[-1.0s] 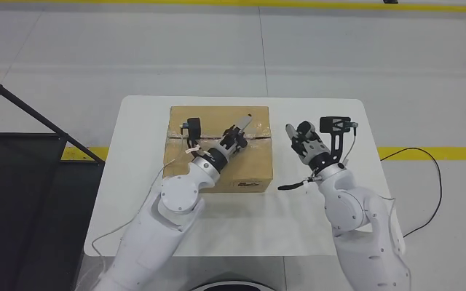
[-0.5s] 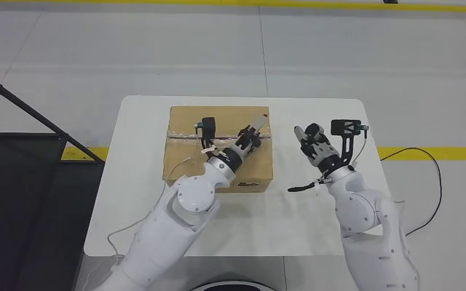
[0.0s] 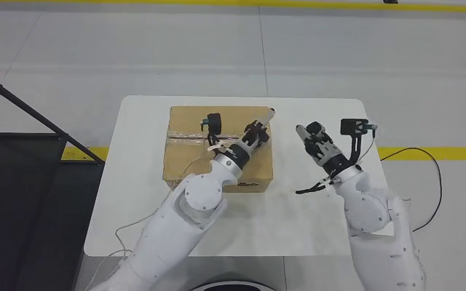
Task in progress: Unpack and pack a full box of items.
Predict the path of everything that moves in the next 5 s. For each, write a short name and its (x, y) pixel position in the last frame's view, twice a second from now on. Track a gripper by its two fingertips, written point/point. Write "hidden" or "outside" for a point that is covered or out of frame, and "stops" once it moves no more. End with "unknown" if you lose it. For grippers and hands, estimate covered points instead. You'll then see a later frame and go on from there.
robot's left gripper: (259, 132)/(272, 109) (187, 110)/(170, 85) (141, 131)/(112, 109) (139, 136)/(109, 114) (136, 137)/(106, 115) (135, 135)/(105, 113) (142, 134)/(115, 111) (147, 134)/(121, 111) (153, 136)/(129, 112) (158, 139)/(137, 116) (161, 142)/(142, 119)
robot's right gripper: (294, 126)/(309, 126) (271, 128)/(271, 128) (252, 127)/(253, 127) (232, 134)/(232, 134) (217, 130)/(218, 130) (220, 136)/(220, 137) (243, 138)/(243, 138) (269, 133)/(269, 133) (268, 137)/(268, 137) (271, 132)/(271, 132) (261, 126)/(261, 127)

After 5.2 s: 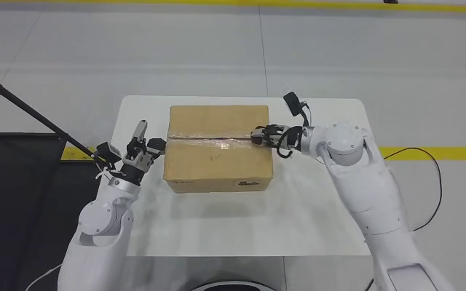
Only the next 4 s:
robot's left gripper: (162, 144)/(142, 121) (167, 146)/(149, 124) (168, 147)/(150, 124) (165, 144)/(146, 121) (159, 137)/(137, 114) (157, 137)/(134, 113) (156, 138)/(134, 115) (156, 138)/(133, 114) (144, 136)/(118, 113)
robot's right gripper: (251, 132)/(251, 133) (231, 133)/(231, 133) (210, 138)/(210, 138) (216, 133)/(216, 133) (249, 131)/(249, 131) (270, 133)/(270, 133) (274, 135)/(274, 135) (282, 134)/(282, 134) (312, 124)/(311, 127)

